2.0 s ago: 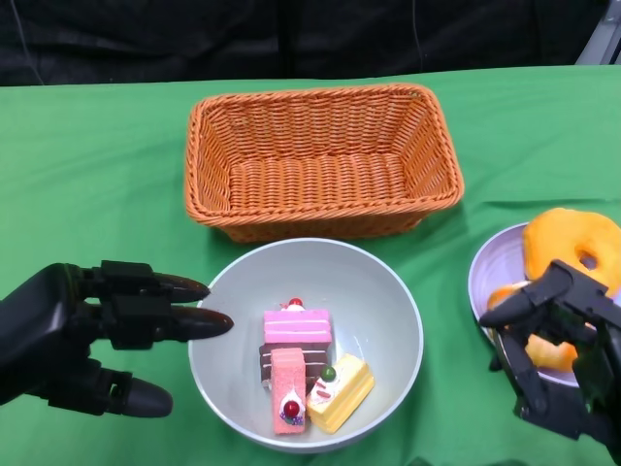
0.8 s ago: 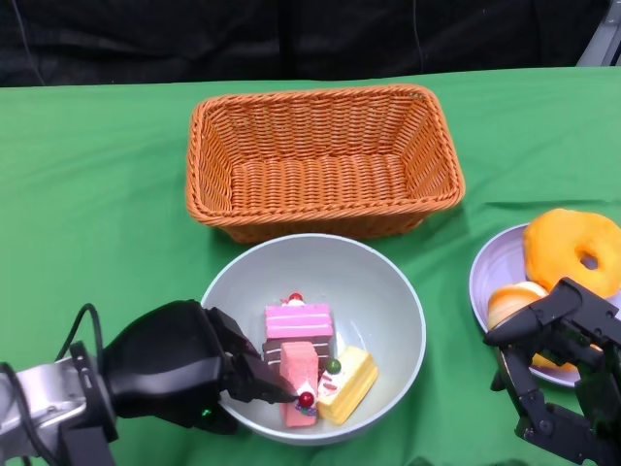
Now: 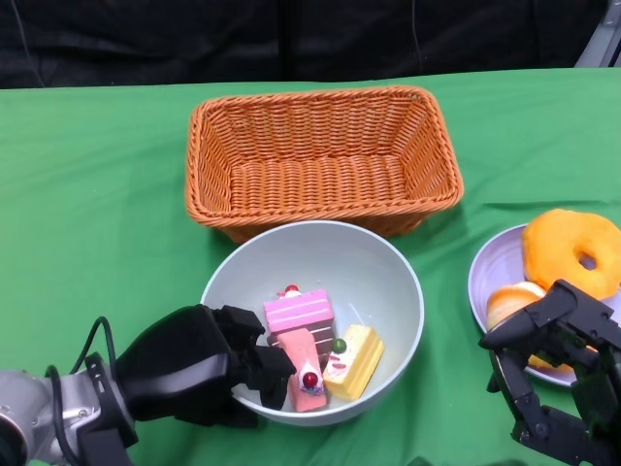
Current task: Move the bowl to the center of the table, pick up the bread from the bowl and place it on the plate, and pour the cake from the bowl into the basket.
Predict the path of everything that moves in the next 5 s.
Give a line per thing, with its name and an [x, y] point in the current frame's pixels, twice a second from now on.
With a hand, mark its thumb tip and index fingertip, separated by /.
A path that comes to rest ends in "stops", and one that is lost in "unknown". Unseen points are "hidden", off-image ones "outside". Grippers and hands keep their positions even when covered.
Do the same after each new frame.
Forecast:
pale gray-blue bowl: [311, 323] [309, 297] [319, 250] [347, 174] [376, 98] [400, 56] [419, 65] [427, 69] [419, 67] [400, 57] [388, 48]
bright pink cake slice: [298, 311] [297, 289] [296, 277] hidden hidden hidden hidden hidden [367, 183] stops
chocolate cake slice: [302, 343] [300, 322] [299, 310] hidden hidden hidden hidden hidden [364, 160] stops
salmon pink cake slice: [302, 370] [296, 340] [292, 321] hidden hidden hidden hidden hidden hidden [254, 201] [254, 201]
yellow cake slice: [353, 362] [354, 335] [355, 319] hidden hidden hidden hidden hidden [410, 168] stops
left black robot hand: [256, 420]/[274, 406] [247, 395]/[262, 366] [254, 344]/[262, 301] [284, 255]/[283, 200] [314, 166]/[303, 99] [342, 105]/[327, 44] [366, 87]/[356, 56] [379, 74]/[371, 63] [377, 70]/[366, 63] [357, 53]/[354, 61] [336, 36]/[343, 59]
right black robot hand: [496, 353]/[480, 344] [493, 353]/[478, 343] [492, 353]/[477, 343] [491, 355]/[476, 344] [491, 356]/[474, 345] [490, 358]/[473, 347] [489, 360]/[473, 349] [488, 362]/[473, 351] [488, 363]/[473, 352] stops

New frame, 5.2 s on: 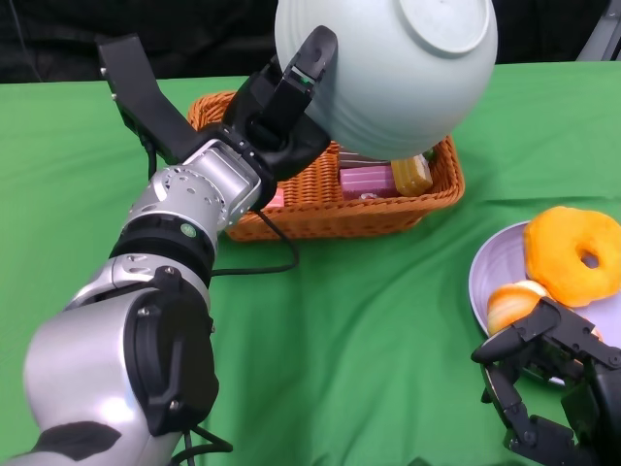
pale gray-blue bowl: [386, 47] [398, 29] [373, 16] [328, 79] [288, 160] [250, 258] [248, 325] [244, 320] [249, 324] stops
left black robot hand: [329, 31]/[340, 58] [347, 22]/[342, 29] [314, 43]/[295, 15] [266, 168]/[256, 109] [225, 270]/[226, 220] [185, 354]/[200, 319] [173, 401]/[191, 371] [170, 398]/[188, 395] [191, 393]/[231, 351] [224, 310]/[223, 254] [199, 318]/[195, 301]
right black robot hand: [488, 367]/[473, 357] [488, 368]/[473, 358] [489, 369]/[474, 359] [489, 369]/[474, 359] [488, 368]/[473, 359] [488, 367]/[473, 357] [494, 364]/[477, 354] [495, 363]/[479, 353] [494, 363]/[478, 353] [491, 363]/[476, 353] [474, 360]/[458, 349]

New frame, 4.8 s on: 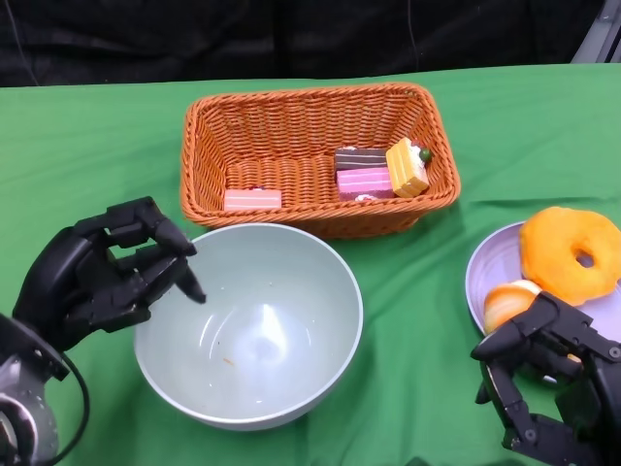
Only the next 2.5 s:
left black robot hand: [204, 300]/[194, 252] [192, 345]/[196, 373] [159, 357]/[171, 384] [140, 365]/[156, 391] [140, 363]/[156, 389] [137, 361]/[152, 384]
right black robot hand: [488, 365]/[473, 354] [452, 352]/[436, 342] [458, 377]/[442, 368] [459, 393]/[444, 384] [454, 391]/[439, 382] [452, 385]/[438, 377]

